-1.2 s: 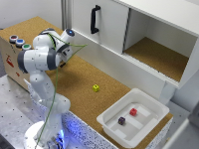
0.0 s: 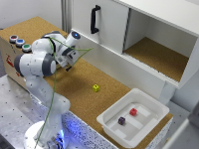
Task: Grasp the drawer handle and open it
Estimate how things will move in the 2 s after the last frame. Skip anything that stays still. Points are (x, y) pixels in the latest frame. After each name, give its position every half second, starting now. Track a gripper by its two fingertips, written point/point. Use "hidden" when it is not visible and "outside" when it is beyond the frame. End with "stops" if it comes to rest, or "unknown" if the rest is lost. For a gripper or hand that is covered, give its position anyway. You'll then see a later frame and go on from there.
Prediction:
wooden drawer with black handle: (45, 57) (48, 59) (51, 61) (53, 62) (55, 64)
gripper: (65, 60)/(63, 59) (70, 63)/(69, 62) (74, 65)/(72, 64) (77, 67)/(76, 65) (85, 70)/(80, 63)

